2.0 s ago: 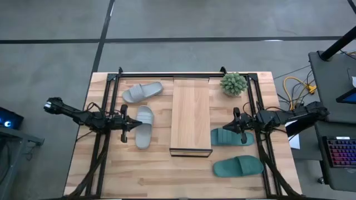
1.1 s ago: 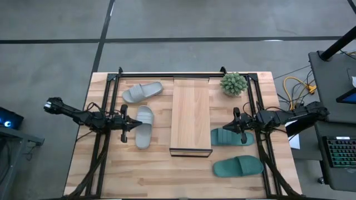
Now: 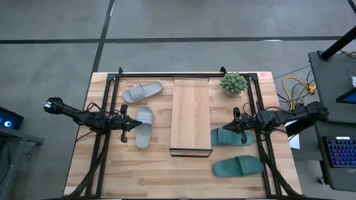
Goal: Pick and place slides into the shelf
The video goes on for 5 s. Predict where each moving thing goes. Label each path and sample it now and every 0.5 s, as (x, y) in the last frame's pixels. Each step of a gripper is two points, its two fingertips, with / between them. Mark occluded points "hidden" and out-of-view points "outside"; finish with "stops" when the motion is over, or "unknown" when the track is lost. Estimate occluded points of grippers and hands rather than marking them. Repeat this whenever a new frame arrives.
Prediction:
robot's left gripper: (143, 124)/(143, 124) (143, 124)/(143, 124) (143, 124)/(143, 124) (143, 124)/(143, 124) (142, 121)/(142, 121) (138, 114)/(138, 114) (126, 96)/(126, 96) (122, 92)/(122, 92) (125, 86)/(125, 90) (126, 86)/(127, 92) (130, 89)/(131, 95)
robot's right gripper: (222, 128)/(222, 128) (222, 128)/(222, 128) (222, 128)/(222, 128) (222, 128)/(222, 128) (222, 122)/(222, 122) (226, 109)/(226, 109) (236, 98)/(236, 98) (245, 91)/(245, 91) (237, 84)/(238, 80) (230, 86)/(232, 85) (231, 103)/(234, 102)

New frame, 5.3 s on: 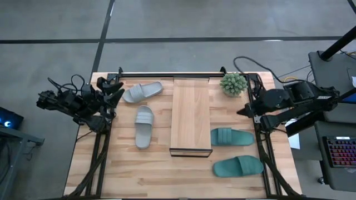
robot's left gripper: (131, 88)/(132, 93) (133, 86)/(135, 91) (138, 89)/(141, 94) stops
robot's right gripper: (237, 114)/(241, 113) (248, 117)/(253, 116) (247, 125)/(253, 124) (234, 130)/(239, 129) (234, 130)/(240, 130) (228, 130)/(233, 131) (226, 130)/(231, 130) (225, 130)/(230, 130) (225, 133)/(229, 133) (221, 134)/(224, 135) (219, 134)/(222, 135)

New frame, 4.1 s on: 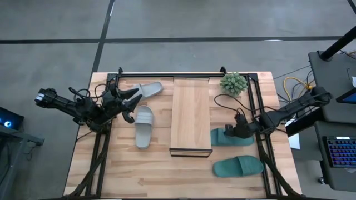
robot's right gripper: (223, 134)/(227, 134) (221, 134)/(224, 135) stops

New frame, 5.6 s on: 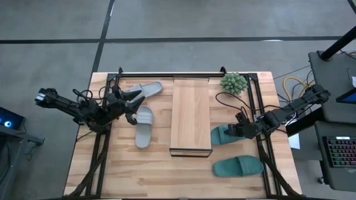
green slide sandal: (231, 133) (232, 132) (234, 130) (235, 128) (235, 126) (236, 123) (236, 121) (237, 118) (237, 114) (238, 109) (239, 105)
robot's left gripper: (142, 91)/(145, 96) (142, 92)/(145, 97) (143, 92)/(146, 97) (144, 92)/(146, 97) (144, 93)/(147, 98) stops
robot's right gripper: (224, 132)/(224, 132) (224, 131)/(224, 131) (226, 130)/(226, 130) (229, 126)/(229, 126) (229, 125)/(229, 125) (230, 124)/(230, 124) (230, 119)/(230, 119) (231, 116)/(231, 116) (231, 112)/(231, 112) (231, 108)/(231, 108) (232, 106)/(232, 106)

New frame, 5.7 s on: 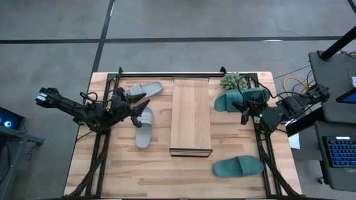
green slide sandal: (241, 100) (243, 97) (245, 94) (248, 89) (250, 84) (254, 77) (261, 70) (266, 63) (255, 70) (235, 81) (230, 68)
robot's right gripper: (232, 103)/(232, 103) (233, 101)/(233, 100) (236, 97)/(236, 97) (241, 91)/(241, 91) (244, 89)/(244, 89) (249, 82)/(249, 82) (255, 75)/(255, 75) (259, 70)/(259, 70) (247, 80)/(247, 80) (228, 89)/(228, 89) (223, 76)/(223, 76)

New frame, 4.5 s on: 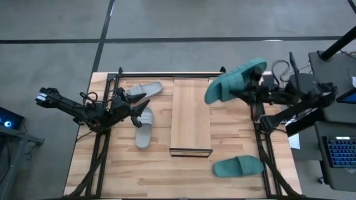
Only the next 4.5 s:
green slide sandal: (235, 81) (230, 68) (228, 59) (233, 50) (238, 44) (242, 44) (243, 49) (243, 61) (242, 74) (240, 82)
robot's right gripper: (228, 89)/(228, 89) (223, 76)/(223, 76) (219, 66)/(219, 66) (223, 55)/(223, 55) (232, 44)/(232, 44) (236, 40)/(236, 40) (234, 49)/(234, 49) (235, 61)/(235, 61) (233, 73)/(233, 73) (231, 80)/(231, 80)

